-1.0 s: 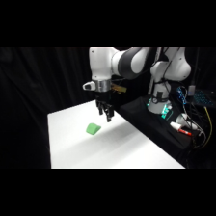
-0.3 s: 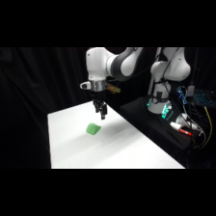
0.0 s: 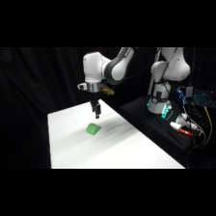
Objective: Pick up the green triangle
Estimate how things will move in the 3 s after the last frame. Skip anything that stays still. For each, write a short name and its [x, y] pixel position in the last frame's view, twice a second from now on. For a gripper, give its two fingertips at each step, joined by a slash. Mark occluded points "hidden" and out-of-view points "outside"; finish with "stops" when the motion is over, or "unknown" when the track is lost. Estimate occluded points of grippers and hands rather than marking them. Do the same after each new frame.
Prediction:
green triangular block: [93, 129] [93, 129] [93, 129] [93, 129] [92, 129] [93, 125] [92, 115]
robot gripper: [98, 118]/[93, 112] [97, 125]/[94, 117] [98, 130]/[94, 123] [96, 129]/[94, 124] [94, 129]/[93, 125] [95, 126]/[94, 122] [94, 115]/[93, 112]

